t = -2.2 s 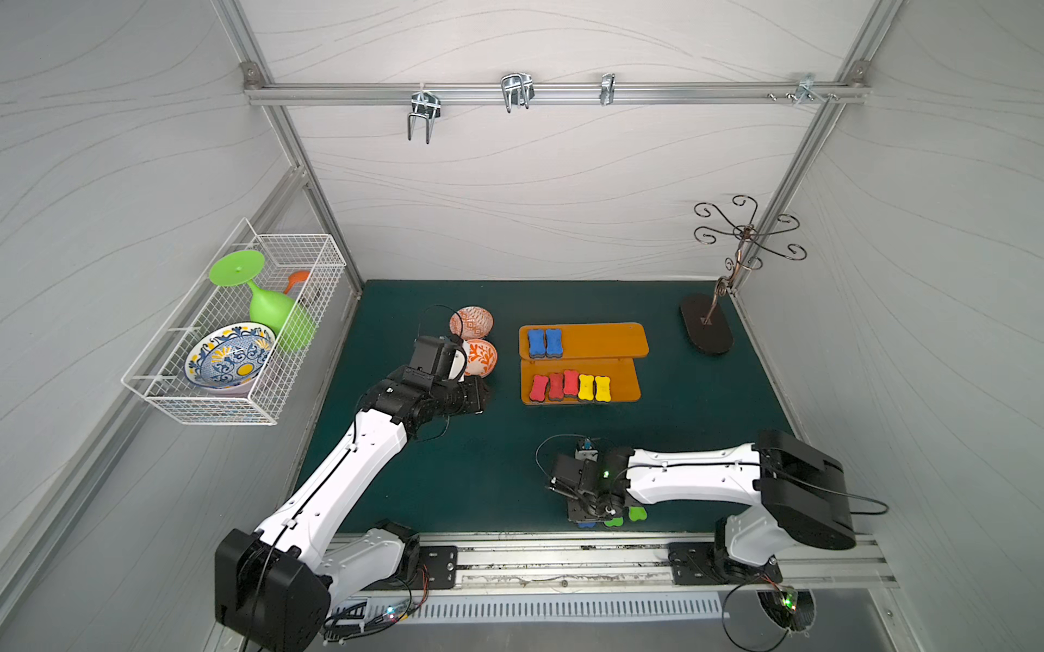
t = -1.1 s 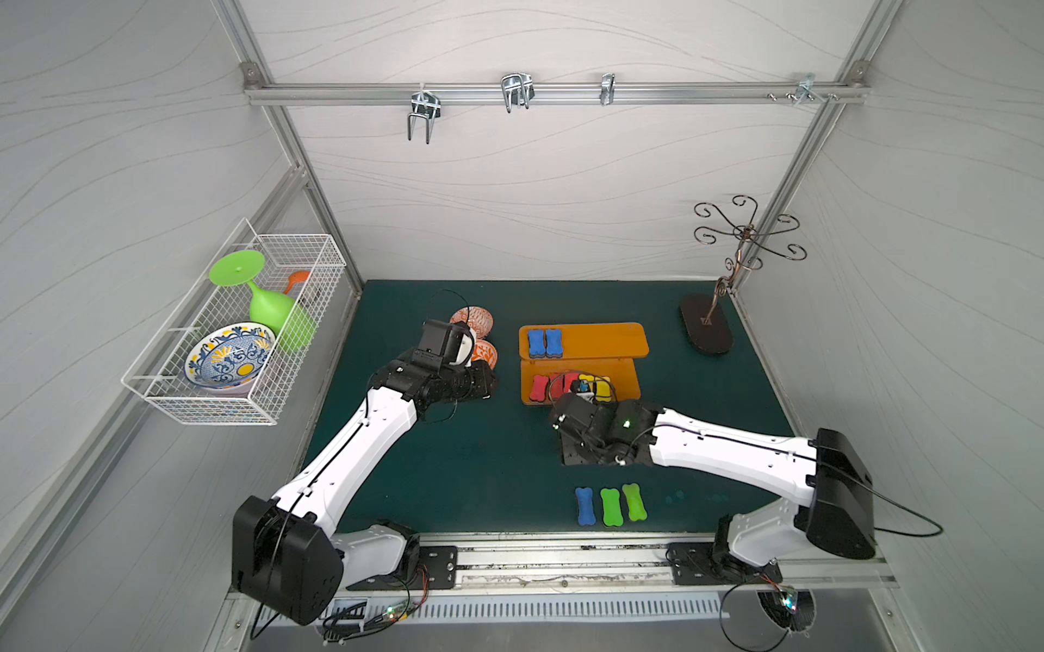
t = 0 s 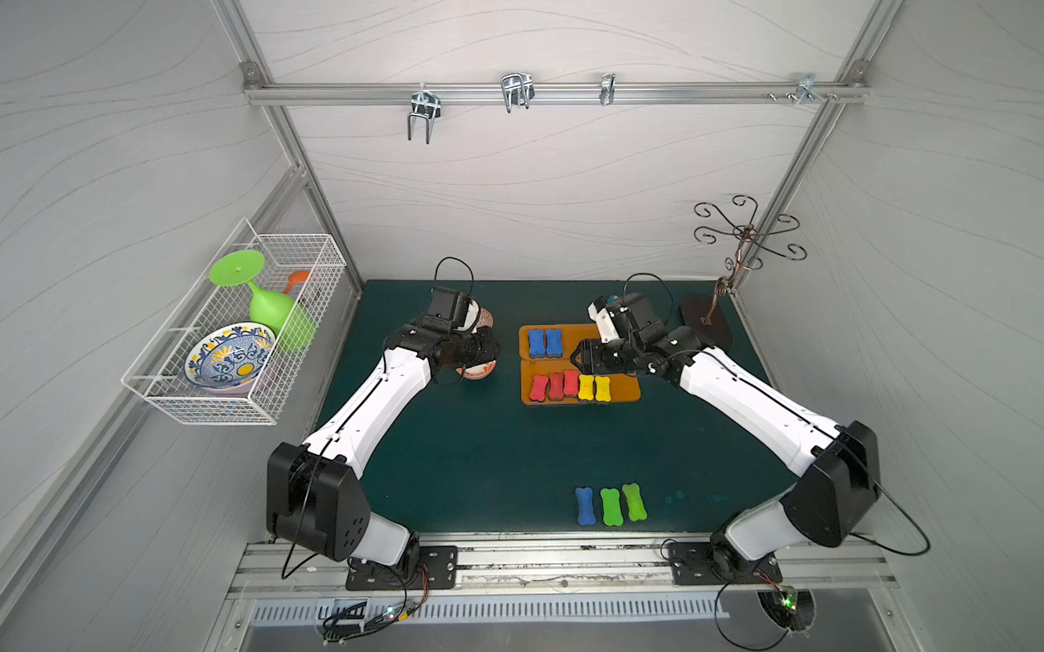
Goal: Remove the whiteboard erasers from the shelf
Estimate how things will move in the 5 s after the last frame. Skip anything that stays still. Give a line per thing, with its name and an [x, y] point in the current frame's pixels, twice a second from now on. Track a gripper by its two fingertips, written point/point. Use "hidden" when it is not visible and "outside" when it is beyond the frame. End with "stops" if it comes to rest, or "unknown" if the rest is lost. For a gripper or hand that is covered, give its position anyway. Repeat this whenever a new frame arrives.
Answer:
left gripper: [498, 354]/[498, 341] [494, 357]/[494, 344] [492, 361]/[492, 347] [490, 361]/[490, 348] [489, 362]/[489, 349] [489, 362]/[489, 349] [490, 363]/[490, 350] [490, 366]/[490, 353] [488, 372]/[488, 359] [484, 385]/[484, 372] [481, 388]/[481, 375]
right gripper: [573, 363]/[573, 350] [566, 345]/[570, 335] [556, 341]/[566, 333] [551, 345]/[565, 339] [548, 348]/[564, 344] [549, 349]/[565, 346] [550, 348]/[566, 345] [550, 348]/[567, 344] [551, 349]/[569, 345] [561, 404]/[581, 401] [559, 512]/[584, 512]

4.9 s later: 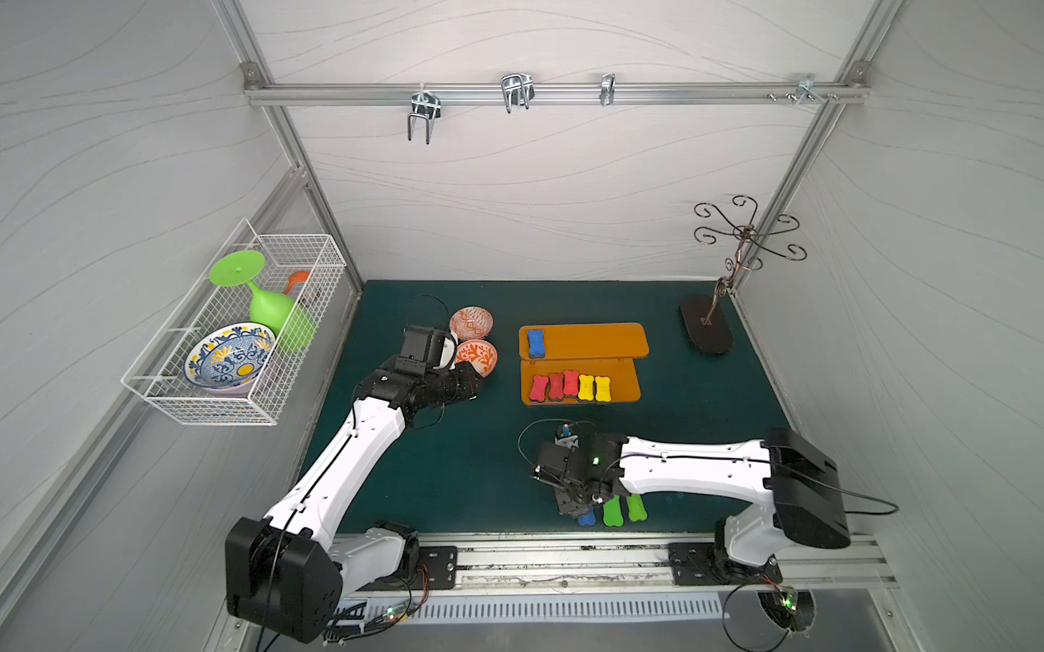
right gripper: [561, 512]/[586, 512] [546, 513]/[573, 512] [544, 513]/[571, 512] [546, 492]/[573, 490] [546, 408]/[567, 406] [541, 358]/[558, 356] [532, 347]/[550, 344] [527, 347]/[546, 346] [528, 354]/[546, 350] stops

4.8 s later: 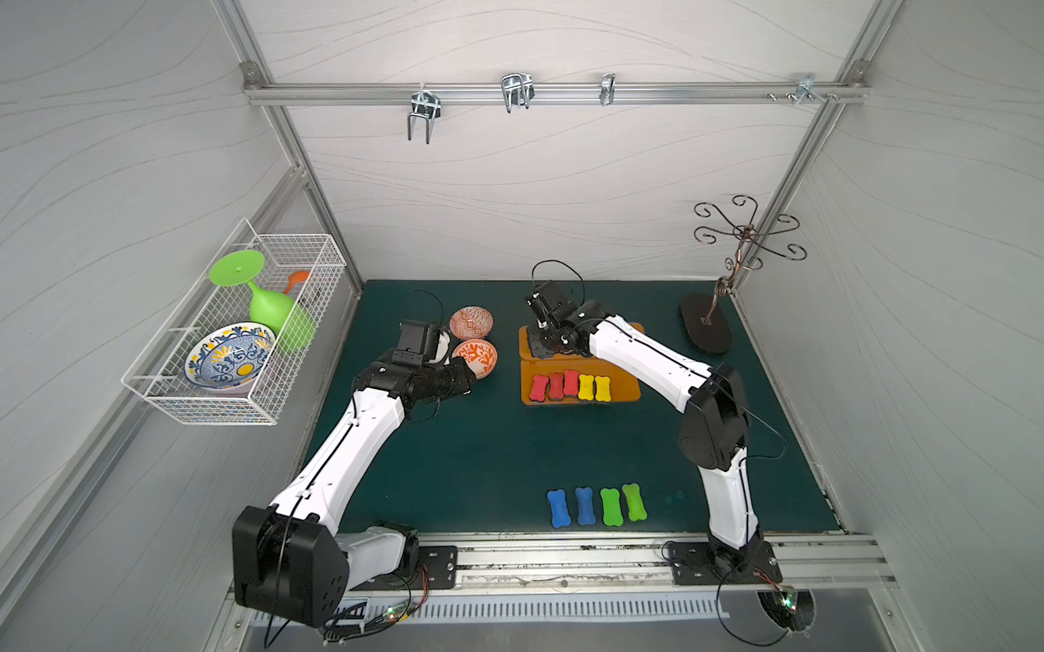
right gripper: [532, 355]/[550, 352] [537, 358]/[555, 355] [548, 370]/[566, 367] [534, 465]/[556, 463] [525, 514]/[549, 512] [521, 512]/[546, 510] [518, 509]/[544, 507] [522, 496]/[549, 495] [528, 473]/[554, 470] [536, 445]/[561, 441] [576, 394]/[591, 386]

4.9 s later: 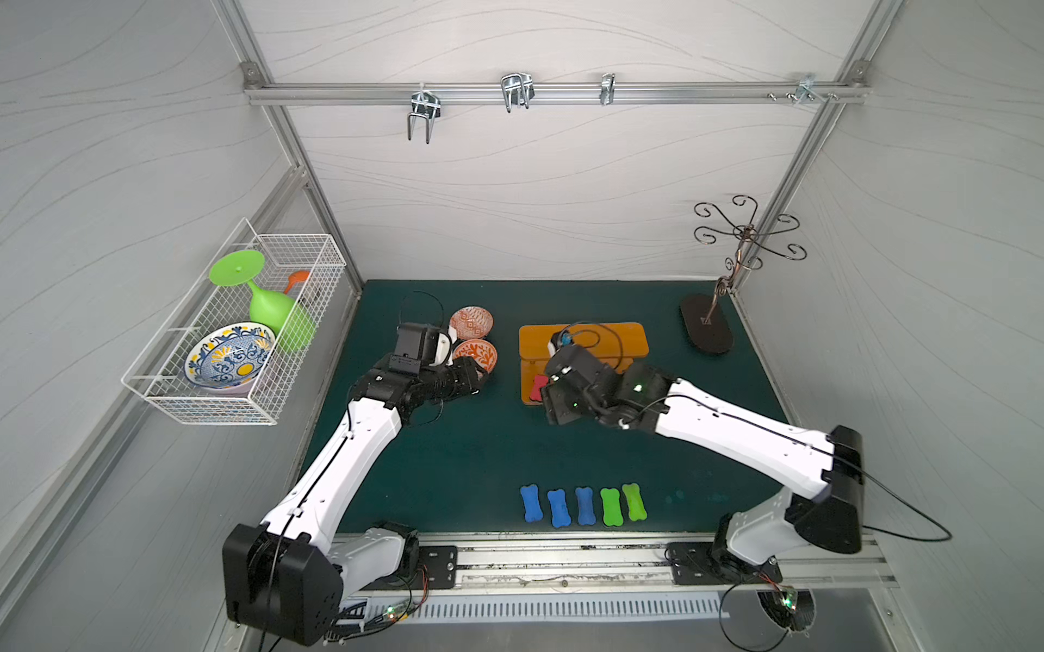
left gripper: [485, 383]/[485, 370] [504, 334]/[504, 321] [528, 340]/[525, 331] [531, 342]/[527, 334] stops
right gripper: [550, 422]/[573, 417] [640, 331]/[639, 317] [641, 340]/[643, 330] [640, 336]/[642, 328] [636, 326]/[638, 318] [633, 353]/[635, 344] [621, 376]/[626, 366] [615, 378]/[619, 369] [614, 379]/[617, 371] [616, 383]/[618, 376] [619, 396]/[621, 389]

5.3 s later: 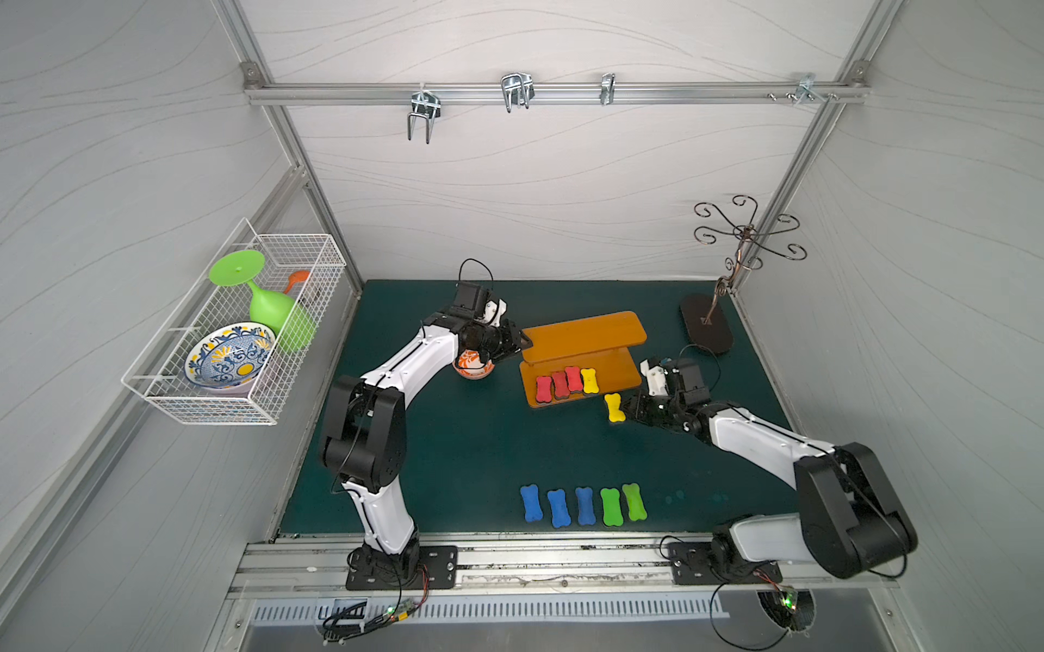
yellow eraser: [615, 407] [623, 442] [626, 460] stops
right gripper: [621, 411]/[623, 404] [630, 445]/[630, 438] [633, 461]/[633, 453] [623, 447]/[625, 436] [609, 412]/[613, 403] [598, 388]/[602, 378] [595, 382]/[600, 373] [594, 380]/[599, 372] [593, 378]/[597, 372] [597, 379]/[599, 373] [604, 398]/[605, 391]

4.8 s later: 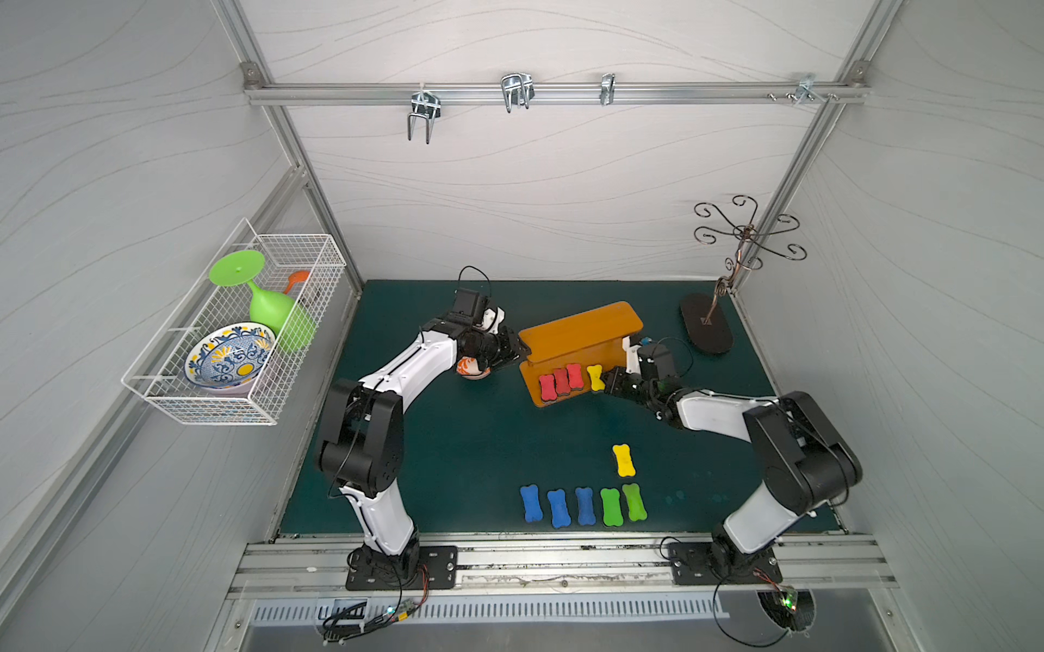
yellow eraser: [595, 378] [605, 429] [600, 468] stops
right gripper: [600, 381]/[602, 375] [610, 432]/[612, 424] [607, 471]/[608, 463] [605, 468]/[607, 460] [602, 465]/[604, 454] [598, 428]/[601, 416] [584, 390]/[589, 380] [580, 381]/[585, 373] stops

